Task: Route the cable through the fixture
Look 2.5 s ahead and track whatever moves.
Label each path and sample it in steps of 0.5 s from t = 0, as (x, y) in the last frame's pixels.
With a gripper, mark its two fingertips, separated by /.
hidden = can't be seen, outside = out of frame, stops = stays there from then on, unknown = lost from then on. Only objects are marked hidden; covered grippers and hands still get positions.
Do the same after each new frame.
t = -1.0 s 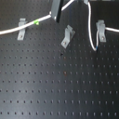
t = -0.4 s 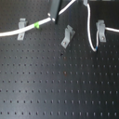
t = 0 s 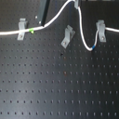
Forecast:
white cable: (63, 26) (64, 28) (63, 29) (62, 30) (61, 30) (61, 30)
robot gripper: (77, 9)/(79, 7) (76, 14)/(78, 13) (71, 16)/(73, 15) (65, 19)/(68, 17) (61, 20)/(63, 18) (57, 20)/(59, 19)

